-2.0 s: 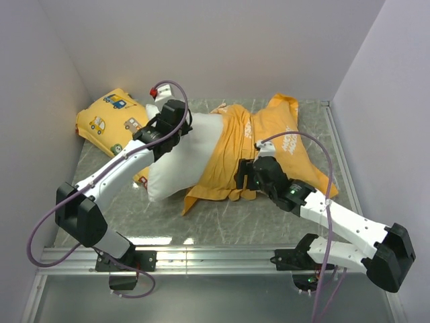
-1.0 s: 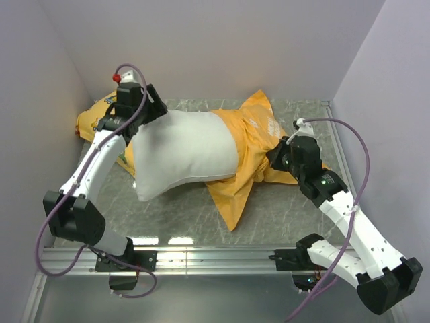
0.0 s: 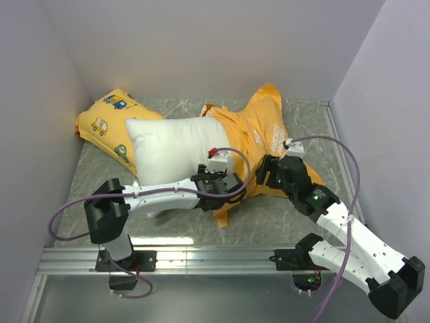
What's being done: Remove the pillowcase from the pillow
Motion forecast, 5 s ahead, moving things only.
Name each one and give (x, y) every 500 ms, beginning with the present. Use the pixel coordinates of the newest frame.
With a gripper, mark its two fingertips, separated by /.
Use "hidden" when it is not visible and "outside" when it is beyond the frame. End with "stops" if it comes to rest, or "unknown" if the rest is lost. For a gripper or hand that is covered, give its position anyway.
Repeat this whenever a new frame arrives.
white pillow: (198, 156) (203, 160) (211, 166) (221, 170) (228, 173) (230, 175) (232, 170) (222, 161) (207, 147) (193, 141) (190, 140)
orange Mickey Mouse pillowcase: (259, 147) (266, 151) (274, 149) (278, 145) (277, 140) (278, 138) (282, 141) (268, 144) (249, 142) (238, 138) (233, 137)
robot's left gripper: (201, 180)/(212, 181) (219, 164)/(219, 164) (239, 158)/(239, 158) (222, 146)/(223, 146) (179, 127)/(199, 121) (196, 165)/(221, 166) (211, 164)/(211, 164) (189, 149)/(189, 149) (183, 127)/(183, 127) (169, 119)/(169, 119) (164, 118)/(164, 118)
robot's right gripper: (257, 171)/(275, 173) (253, 178)/(271, 179) (266, 168)/(267, 168) (267, 125)/(267, 125) (220, 131)/(220, 131) (232, 121)/(232, 121) (231, 122)/(233, 123) (248, 115)/(268, 118) (249, 153)/(264, 154) (261, 151)/(261, 151) (236, 156)/(248, 156)

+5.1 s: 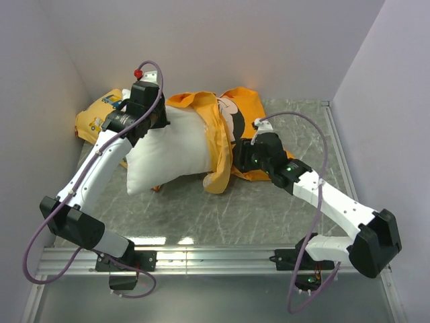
white pillow: (189, 140) (180, 136) (176, 145) (175, 150) (175, 152) (176, 152) (176, 151) (178, 150) (187, 130) (212, 125) (220, 127)
orange Mickey Mouse pillowcase: (232, 137) (230, 133) (232, 137) (232, 141) (233, 140) (240, 144) (243, 146) (244, 145) (236, 130) (250, 162) (259, 170)
robot's left gripper: (164, 118)/(164, 118) (151, 109)/(151, 109) (143, 123)/(143, 123) (143, 132)/(143, 132) (143, 133)/(143, 133) (139, 138)/(139, 138) (136, 135)/(138, 134) (132, 128)/(141, 122) (157, 111)/(178, 110) (173, 131)/(194, 131) (191, 138)/(212, 136)
robot's right gripper: (234, 158)/(246, 157) (270, 146)/(270, 146) (281, 153)/(285, 155) (237, 115)/(256, 116) (242, 114)/(242, 114) (274, 123)/(281, 127) (255, 162)/(271, 167) (247, 181)/(252, 182) (258, 133)/(258, 133) (270, 124)/(270, 124) (277, 133)/(279, 134)

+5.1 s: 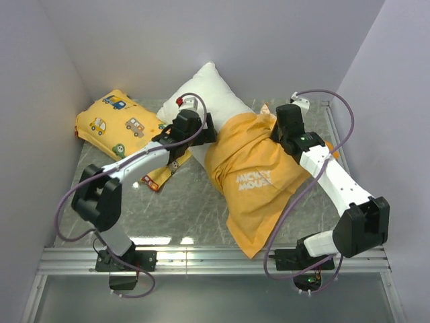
white pillow: (222, 128) (223, 131) (223, 131) (191, 115) (171, 132) (169, 137) (167, 142) (167, 143) (166, 143) (166, 140) (176, 135)
orange Mickey Mouse pillowcase: (261, 172) (263, 170) (271, 170) (254, 153) (243, 150) (241, 156) (238, 161) (244, 160) (249, 167) (250, 168) (257, 157)
robot's left gripper: (194, 137)/(215, 134) (210, 127)/(210, 127) (217, 119)/(217, 119) (210, 102)/(210, 102) (160, 120)/(160, 120) (160, 138)/(160, 138) (161, 142)/(161, 142) (160, 143)/(160, 143) (159, 144)/(159, 144) (161, 134)/(161, 134) (160, 129)/(160, 129)
robot's right gripper: (275, 132)/(280, 134) (263, 128)/(281, 133) (228, 150)/(242, 150) (264, 135)/(264, 135) (274, 144)/(274, 144) (255, 143)/(273, 148) (230, 110)/(248, 112) (258, 116)/(258, 116) (271, 118)/(285, 125) (236, 180)/(253, 180) (244, 192)/(244, 192)

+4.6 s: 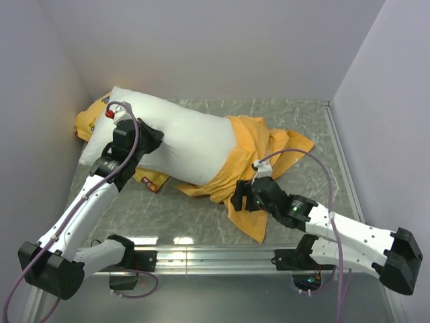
white pillow: (166, 139) (179, 134) (192, 129) (185, 130) (160, 138) (153, 140) (153, 140) (154, 141) (157, 141) (156, 140) (151, 134)
orange Mickey Mouse pillowcase: (250, 168) (259, 152) (268, 137) (262, 137) (244, 155) (241, 159) (244, 158) (254, 156) (270, 152) (275, 153) (272, 157)
yellow pillow with car print: (129, 136) (133, 140) (138, 145) (136, 146) (127, 144) stops
robot's left gripper: (161, 133)/(161, 133) (160, 123)/(160, 123) (165, 119)/(165, 119) (135, 114)/(135, 114) (133, 119)/(133, 119) (134, 118)/(134, 118) (134, 118)/(134, 118) (134, 117)/(134, 117) (134, 117)/(134, 117) (135, 118)/(135, 118) (132, 116)/(132, 116)
robot's right gripper: (231, 198)/(249, 196) (255, 179)/(255, 179) (296, 151)/(296, 151) (328, 150)/(328, 150) (279, 147)/(293, 154) (232, 178)/(249, 172) (239, 186)/(240, 185) (291, 163)/(291, 163) (322, 123)/(322, 123) (295, 139)/(305, 145) (247, 137)/(262, 141)

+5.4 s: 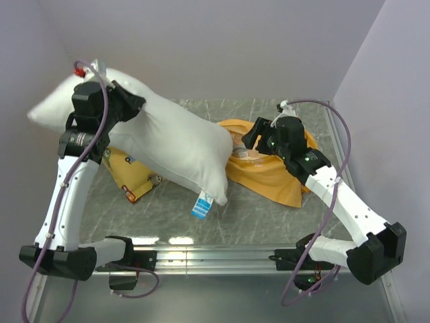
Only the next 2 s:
white pillow: (146, 129) (178, 109) (225, 134) (240, 159) (239, 157)
orange Mickey Mouse pillowcase: (270, 160) (272, 161) (286, 164) (318, 166) (318, 167)
robot's left gripper: (143, 99)/(143, 99) (191, 73)/(191, 73) (221, 119)/(221, 119) (216, 140)/(227, 138) (174, 130)/(192, 127)
robot's right gripper: (243, 138)/(258, 141) (255, 131)/(272, 134) (261, 136)/(278, 140) (246, 151)/(261, 153) (254, 136)/(275, 139)

